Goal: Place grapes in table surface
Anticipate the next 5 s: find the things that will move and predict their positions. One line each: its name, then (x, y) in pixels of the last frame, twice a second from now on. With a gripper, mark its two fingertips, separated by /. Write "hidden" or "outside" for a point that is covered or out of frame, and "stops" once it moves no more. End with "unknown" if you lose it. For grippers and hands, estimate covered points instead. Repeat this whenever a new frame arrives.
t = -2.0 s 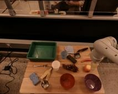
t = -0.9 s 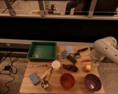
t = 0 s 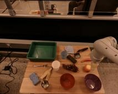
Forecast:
robot's right gripper: (92, 69)/(89, 56) (92, 69)/(89, 56) (90, 69)/(87, 56) (85, 70)/(81, 56) (82, 71)/(78, 57) (82, 71)/(78, 57) (76, 72)/(71, 59) (70, 71)/(65, 58) (69, 71)/(64, 59) (68, 70)/(63, 58) (69, 69)/(64, 58)

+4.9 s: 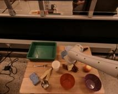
bunch of dark red grapes: (71, 68) (71, 68) (71, 68) (71, 68) (71, 68) (71, 68) (71, 68) (71, 67) (71, 68) (69, 67) (68, 67)
robot's right gripper: (69, 69)/(64, 58) (70, 69)/(65, 58) (71, 70)/(66, 59) (72, 71)/(68, 60) (72, 71)/(68, 61) (72, 72)/(69, 61) (72, 71)/(69, 62) (71, 68)/(70, 65) (70, 67)/(70, 66) (69, 66)/(69, 65) (68, 65)/(68, 64)

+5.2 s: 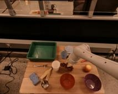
bunch of dark red grapes: (67, 67) (66, 63) (66, 60) (66, 59) (67, 59) (68, 60) (70, 62) (69, 65) (68, 68) stops
robot's right gripper: (67, 64)/(67, 63) (66, 61)/(65, 60) (66, 57)/(65, 56) (67, 57)/(66, 55) (67, 57)/(67, 56) (68, 58)/(68, 57) (70, 60)/(70, 59) (69, 63)/(68, 62) (68, 66)/(68, 65) (69, 67)/(68, 66) (70, 69)/(67, 64)

